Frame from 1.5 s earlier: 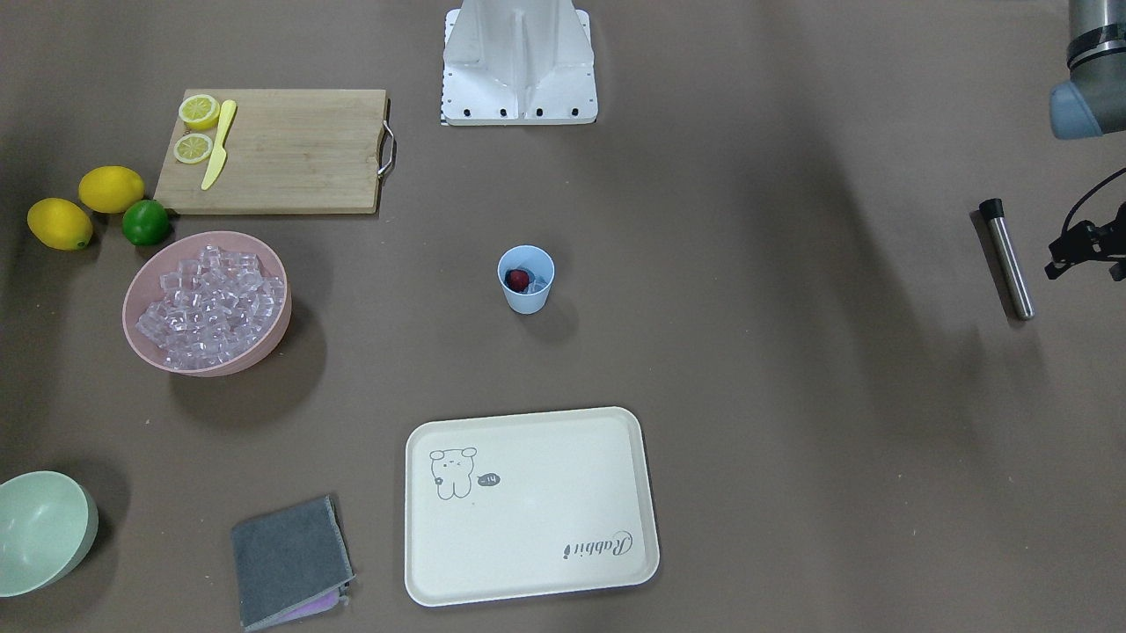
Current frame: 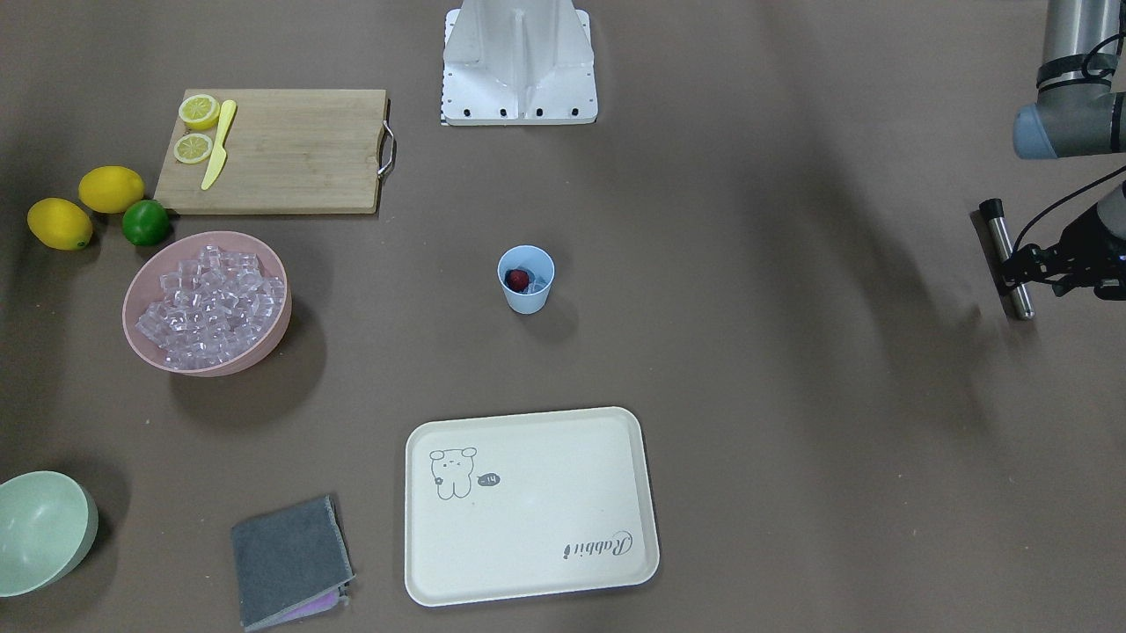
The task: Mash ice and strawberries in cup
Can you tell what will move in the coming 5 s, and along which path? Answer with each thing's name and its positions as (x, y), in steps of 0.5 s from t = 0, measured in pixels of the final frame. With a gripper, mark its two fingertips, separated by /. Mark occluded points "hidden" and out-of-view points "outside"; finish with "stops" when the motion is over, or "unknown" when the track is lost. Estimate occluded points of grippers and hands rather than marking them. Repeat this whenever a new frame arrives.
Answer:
steel muddler with black tip: (1008, 258) (1008, 258) (1008, 258) (1007, 258) (1007, 258) (1005, 263) (1003, 271) (924, 266) (842, 260) (748, 221) (654, 182)
robot's left gripper: (1044, 289)/(994, 288) (1040, 289)/(994, 289) (1035, 290)/(992, 289) (1024, 293)/(988, 292) (1010, 294)/(994, 293) (1016, 302)/(1000, 300) (1017, 313)/(997, 309) (920, 318)/(898, 308) (719, 280)/(701, 265) (650, 236)/(634, 218) (578, 185)/(565, 165)

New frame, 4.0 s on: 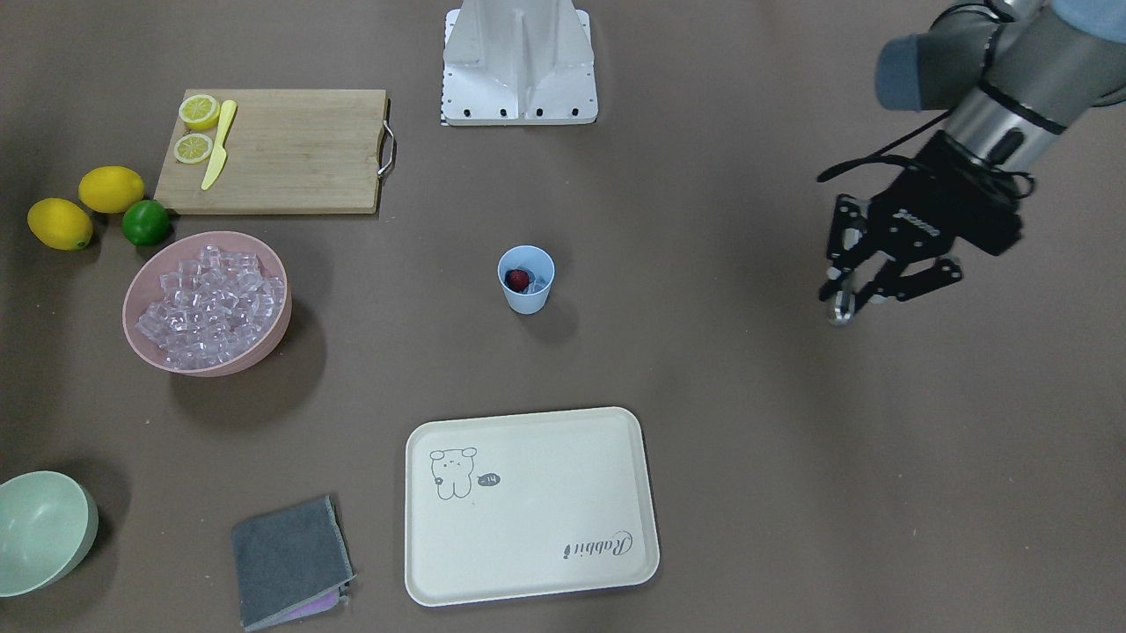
steel muddler with black tip: (846, 262) (752, 223) (658, 184) (564, 145) (549, 133) (561, 157) (568, 183) (551, 193) (523, 190) (524, 201) (524, 213)
robot's left gripper: (725, 282)/(707, 267) (652, 238)/(636, 220) (581, 188)/(568, 167) (555, 152)/(542, 130) (554, 137)/(539, 114) (581, 160)/(563, 139) (595, 187)/(574, 172) (563, 186)/(542, 173) (519, 184)/(499, 171) (517, 195)/(497, 182) (531, 204)/(510, 192)

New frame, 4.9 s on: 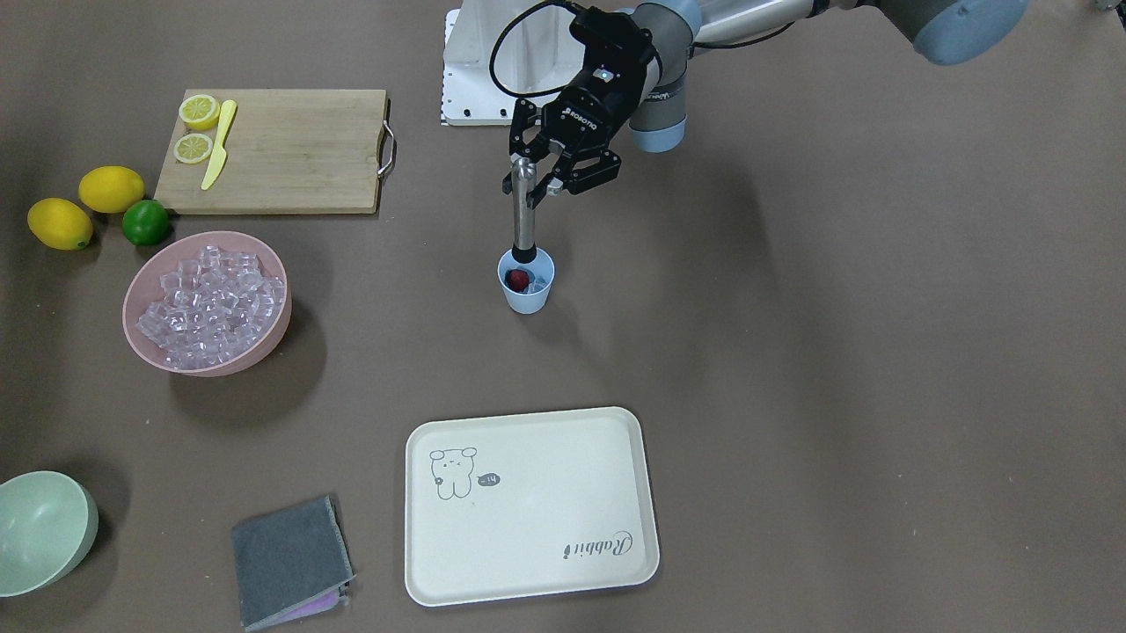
steel muddler with black tip: (524, 211) (525, 225) (525, 239) (526, 253) (525, 241) (523, 228) (524, 226) (527, 238) (531, 256) (536, 245) (543, 225)
robot's left gripper: (530, 204)/(510, 191) (530, 212)/(510, 200) (530, 236)/(509, 224) (532, 251)/(513, 240) (530, 254)/(511, 243) (526, 230)/(506, 218) (531, 217)/(510, 205) (535, 236)/(514, 225) (537, 258)/(517, 247) (534, 254)/(514, 243) (536, 217)/(514, 204)

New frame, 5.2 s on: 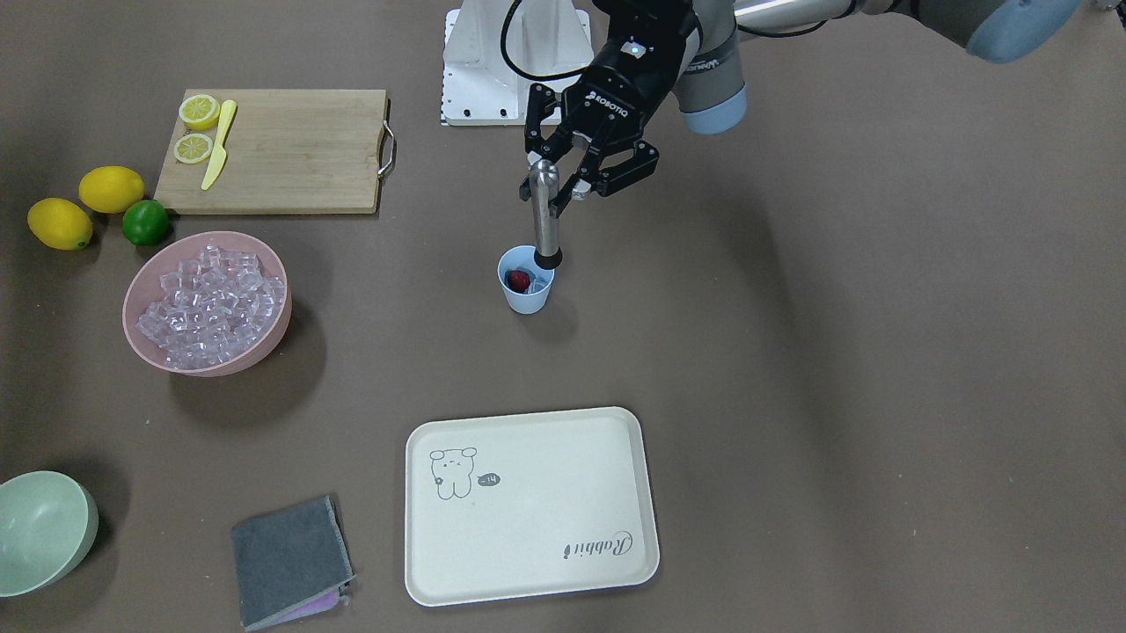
steel muddler with black tip: (545, 216) (758, 279) (970, 341) (1031, 313) (1058, 253) (1041, 271) (1033, 284) (1035, 291) (1036, 299) (1022, 304) (1009, 310)
robot's left gripper: (557, 213)/(533, 200) (727, 333)/(698, 322) (1026, 385)/(997, 379) (1096, 312)/(1073, 311) (1077, 280)/(1057, 281) (1040, 291)/(1023, 291) (1051, 325)/(1033, 325) (1054, 327)/(1036, 326) (1041, 338)/(1023, 338) (1011, 340)/(994, 340) (1004, 347)/(986, 347)

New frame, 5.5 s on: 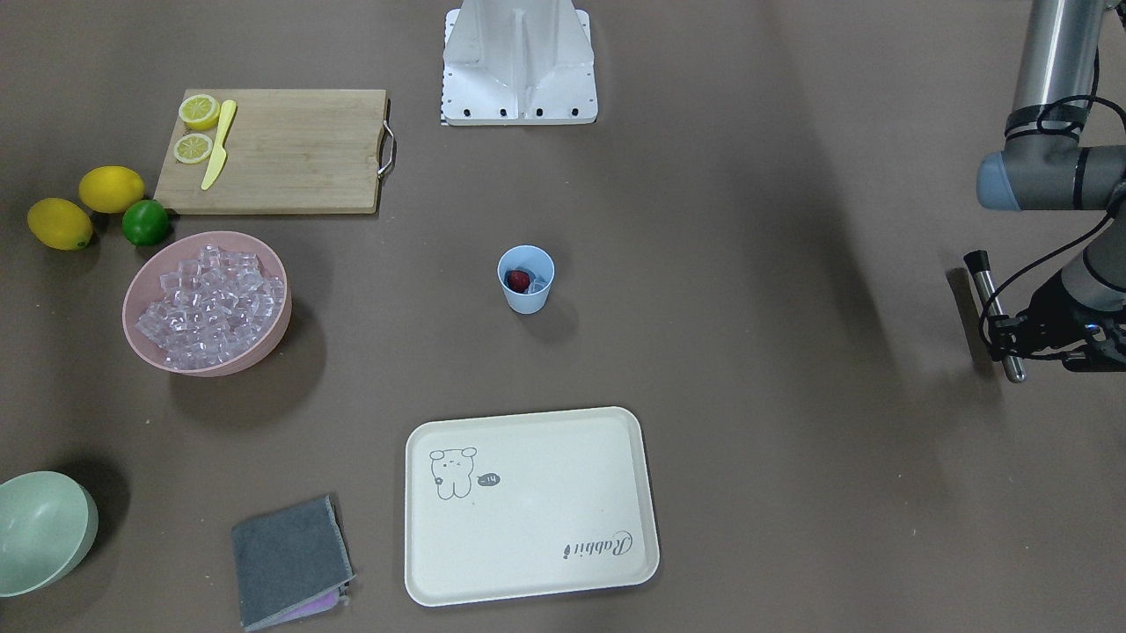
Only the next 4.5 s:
robot's left gripper: (1006, 352)/(988, 352) (1028, 351)/(980, 352) (1089, 369)/(1025, 371) outside outside outside outside outside outside outside

